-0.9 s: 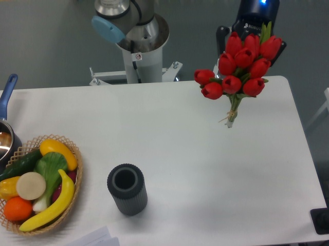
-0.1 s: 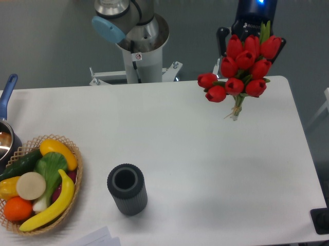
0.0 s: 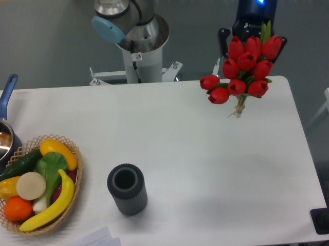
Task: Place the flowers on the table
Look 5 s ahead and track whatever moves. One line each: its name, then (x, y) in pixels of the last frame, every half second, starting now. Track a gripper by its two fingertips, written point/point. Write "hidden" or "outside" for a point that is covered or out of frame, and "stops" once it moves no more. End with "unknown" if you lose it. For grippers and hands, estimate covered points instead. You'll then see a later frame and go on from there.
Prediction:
red tulip bouquet: (244, 73) (242, 84) (226, 109) (212, 137) (206, 156) (204, 161) (205, 165) (207, 168) stops
black two-finger gripper: (244, 66)/(257, 68) (242, 77)/(254, 77) (228, 99)/(239, 99) (216, 129)/(227, 131) (209, 150)/(219, 153) (205, 156)/(214, 159) (199, 158)/(215, 164) (194, 157)/(220, 167) (208, 139)/(239, 150) (227, 113)/(261, 125) (242, 69)/(275, 83)

